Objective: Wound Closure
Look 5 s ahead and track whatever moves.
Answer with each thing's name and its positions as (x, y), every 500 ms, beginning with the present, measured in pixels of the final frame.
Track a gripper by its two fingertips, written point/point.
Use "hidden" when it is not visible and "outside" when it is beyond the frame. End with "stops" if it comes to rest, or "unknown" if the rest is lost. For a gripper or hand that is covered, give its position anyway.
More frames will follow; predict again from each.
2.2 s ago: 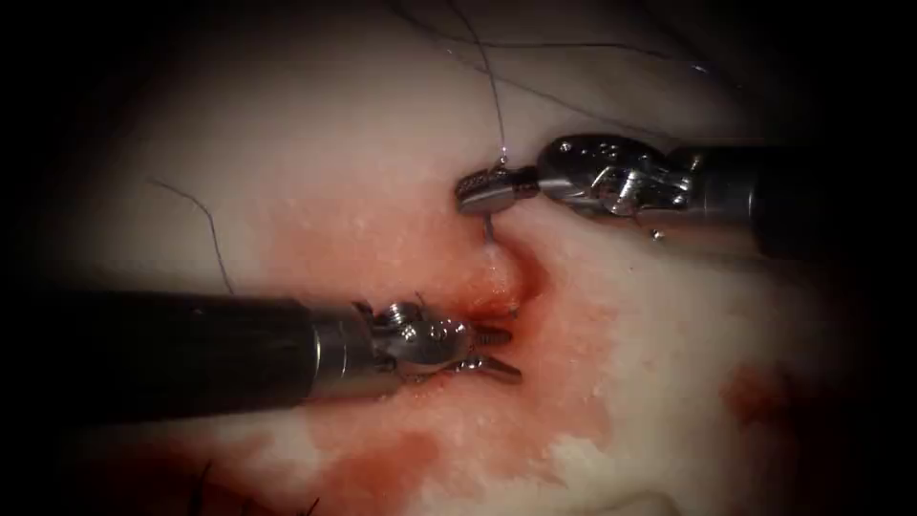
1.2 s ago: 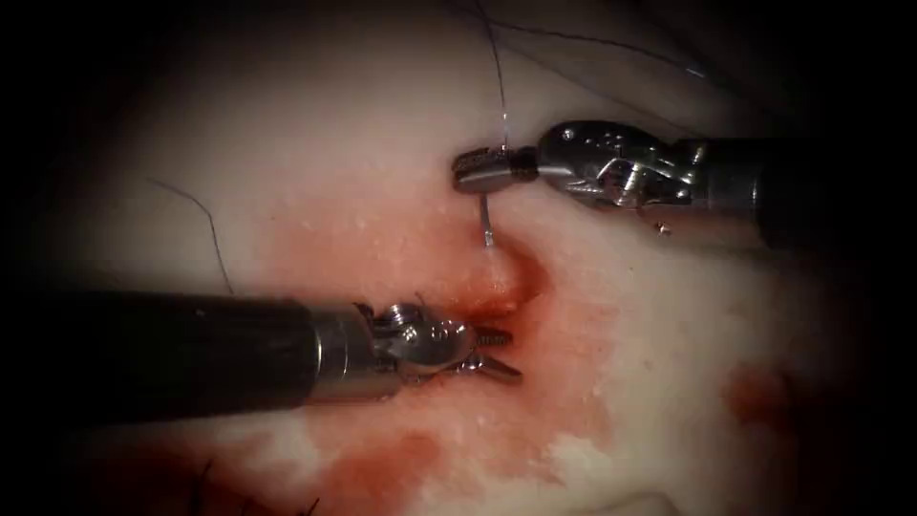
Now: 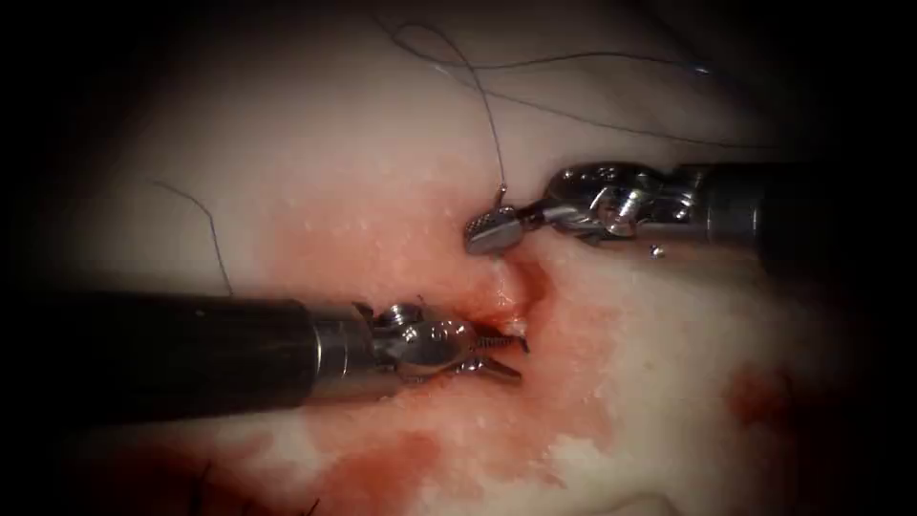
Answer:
curved suture needle: (502, 274) (503, 304) (503, 292) (504, 280) (506, 283) (509, 297) (511, 308) (511, 308) (510, 308) (509, 311) (508, 315)
purple suture thread: (539, 82) (526, 107) (495, 90) (464, 73) (460, 74) (474, 88) (485, 98) (482, 95) (480, 92) (472, 104) (460, 127)
left gripper: (514, 340)/(521, 380) (513, 340)/(521, 380) (511, 339)/(520, 379) (509, 339)/(518, 379) (512, 342)/(519, 383) (516, 348)/(523, 391) (521, 349)/(526, 396) (527, 328)/(529, 392) (532, 308)/(532, 387) (540, 309)/(539, 377) (550, 325)/(549, 362)
right gripper: (464, 231)/(468, 248) (461, 258)/(464, 291) (462, 236)/(465, 263) (463, 214)/(465, 235) (467, 212)/(468, 239) (475, 224)/(472, 266) (487, 233)/(482, 285) (516, 227)/(511, 279) (544, 222)/(541, 272) (557, 218)/(554, 269) (558, 216)/(556, 267)

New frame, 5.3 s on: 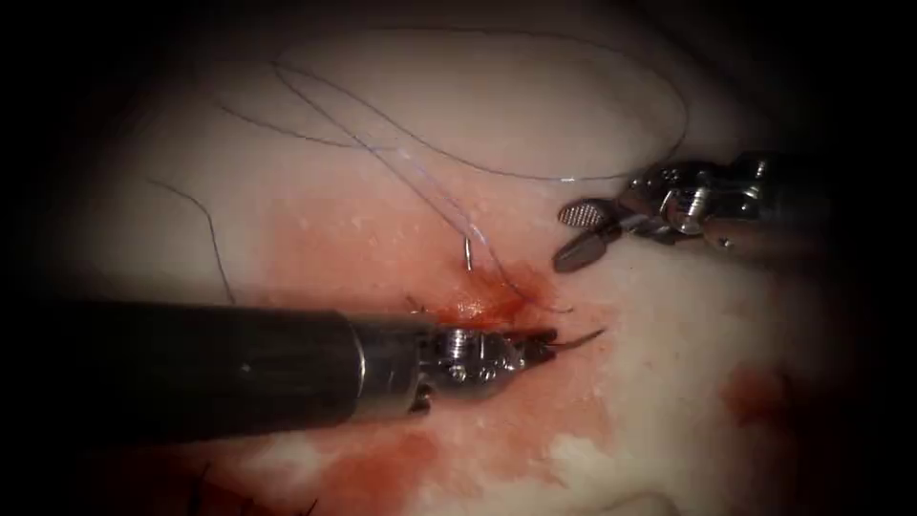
curved suture needle: (507, 318) (553, 371) (579, 409) (541, 307) (532, 282) (541, 307) (551, 332) (554, 339) (555, 343) (560, 351) (570, 347)
purple suture thread: (453, 140) (450, 158) (480, 161) (421, 196) (391, 230) (381, 263) (370, 296) (370, 303) (371, 304) (375, 307) (367, 314)
left gripper: (556, 334)/(555, 353) (590, 376)/(590, 398) (629, 427)/(626, 453) (594, 339)/(590, 368) (584, 318)/(580, 347) (591, 341)/(586, 368) (598, 364)/(592, 389) (600, 371)/(594, 396) (602, 374)/(595, 400) (609, 381)/(600, 407) (581, 393)/(575, 416)
right gripper: (559, 215)/(557, 267) (566, 217)/(563, 269) (575, 229)/(572, 281) (591, 277)/(601, 323) (586, 296)/(602, 336) (568, 294)/(585, 331) (550, 293)/(567, 325) (531, 292)/(549, 321) (512, 291)/(532, 318) (513, 301)/(521, 314) (534, 288)/(543, 303)

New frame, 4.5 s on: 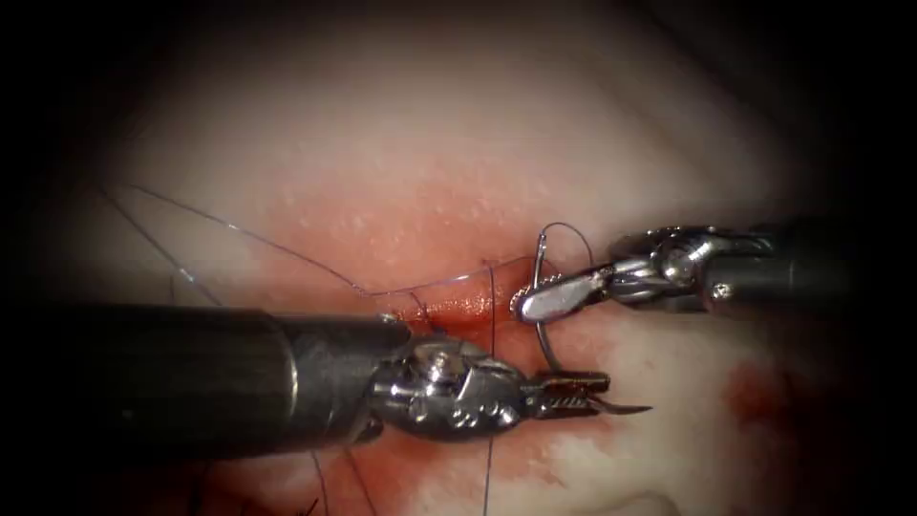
curved suture needle: (560, 351) (570, 347) (573, 342) (564, 336) (556, 331) (548, 312) (540, 290) (524, 274) (521, 238) (512, 225) (497, 223)
purple suture thread: (375, 307) (367, 314) (374, 324) (403, 337) (433, 350) (449, 353) (461, 353) (450, 347) stops
left gripper: (609, 381)/(600, 407) (581, 393)/(575, 416) (553, 385)/(549, 405) (524, 349)/(519, 363) (496, 313)/(490, 321) (482, 311)/(475, 319) (471, 318)/(464, 328) (471, 308)/(464, 318) stops
right gripper: (513, 301)/(521, 314) (534, 288)/(543, 303) (544, 277)/(553, 295) (538, 272)/(546, 291) (533, 266)/(539, 287) (528, 247)/(533, 268) (523, 224)/(529, 244) (512, 211)/(516, 232) (513, 173)/(514, 192) (506, 165)/(507, 185) (488, 163)/(488, 182)

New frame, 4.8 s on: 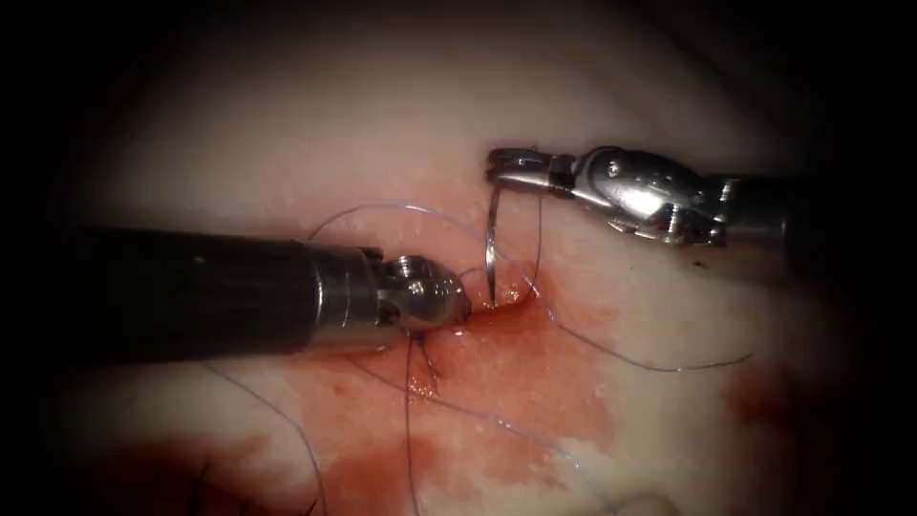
curved suture needle: (497, 219) (496, 229) (497, 245) (496, 255) (496, 256) (497, 261) (500, 259) (504, 280) (502, 307) (512, 331) (522, 356)
purple suture thread: (447, 348) (450, 345) (453, 344) (480, 337) (473, 350) (468, 354) stops
left gripper: (471, 308)/(464, 322) (468, 308)/(463, 320) (466, 315)/(458, 321) (513, 355)/(509, 371) (523, 376)/(518, 390) (513, 377)/(510, 391) (506, 377)/(503, 393) (496, 380)/(491, 394) stops
right gripper: (490, 158)/(490, 178) (486, 171)/(486, 189) (491, 192)/(490, 212) (487, 208)/(489, 228) (486, 207)/(488, 227) (486, 212)/(490, 232) (490, 208)/(493, 229) (491, 224)/(497, 245) (473, 236)/(480, 258) (478, 270)/(486, 289) (483, 303)/(491, 320)

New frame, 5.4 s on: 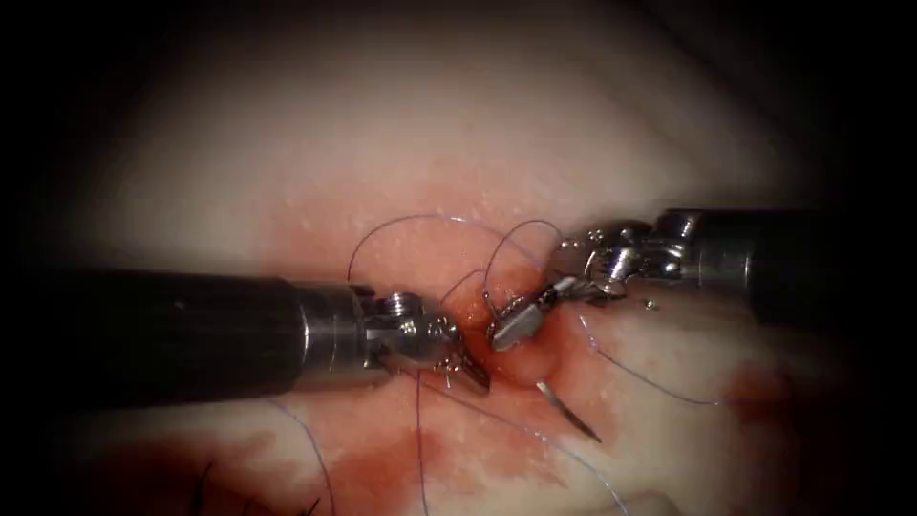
curved suture needle: (530, 376) (519, 357) (508, 338) (510, 348) (514, 365) (561, 450) (556, 466) (446, 348) (350, 261) (298, 192) hidden
purple suture thread: (463, 355) (462, 357) (460, 358) (464, 361) (468, 365) (471, 371) (463, 360) (419, 294) (430, 268) (448, 273) (457, 278)
left gripper: (489, 378)/(484, 393) (509, 358)/(514, 415) (529, 337)/(543, 437) (545, 350)/(556, 419) (560, 371)/(566, 391) (606, 461)/(605, 481) (603, 491)/(595, 499) (499, 386)/(497, 424) (410, 303)/(407, 348) (356, 235)/(354, 277) outside
right gripper: (487, 330)/(496, 345) (511, 311)/(524, 342) (535, 292)/(553, 338) (543, 287)/(563, 337) (546, 285)/(567, 337) (544, 292)/(565, 344) (529, 310)/(548, 364) (507, 329)/(524, 381) (490, 324)/(503, 378) (491, 352)/(502, 385) (508, 370)/(521, 402)

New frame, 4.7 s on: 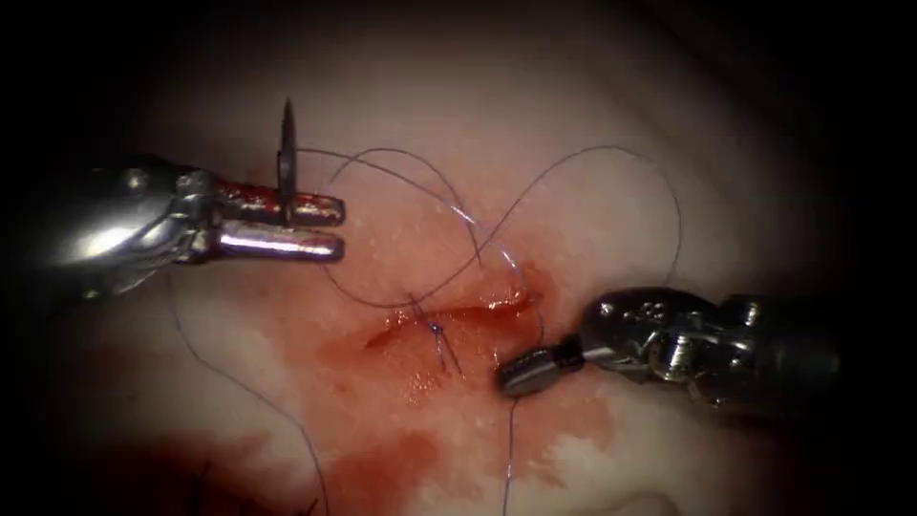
curved suture needle: (288, 168) hidden hidden hidden hidden (189, 60) (193, 63) (188, 56) hidden hidden hidden
purple suture thread: (454, 280) (459, 277) (464, 275) (468, 274) (471, 275) (456, 288) (453, 301) (481, 302) (480, 300) (473, 298) (480, 291)
left gripper: (344, 211)/(342, 249) outside outside outside outside (216, 69)/(215, 93) (220, 70)/(219, 96) (211, 66)/(212, 90) (194, 57)/(196, 81) (181, 50)/(184, 74) (188, 54)/(192, 77)
right gripper: (497, 374)/(506, 391) (516, 367)/(531, 409) (535, 361)/(556, 428) (529, 355)/(550, 417) (487, 350)/(494, 363) (426, 500)/(433, 513) (416, 511)/(424, 514) (568, 402)/(595, 476) (556, 351)/(578, 434) (506, 332)/(519, 407) (507, 347)/(519, 421)

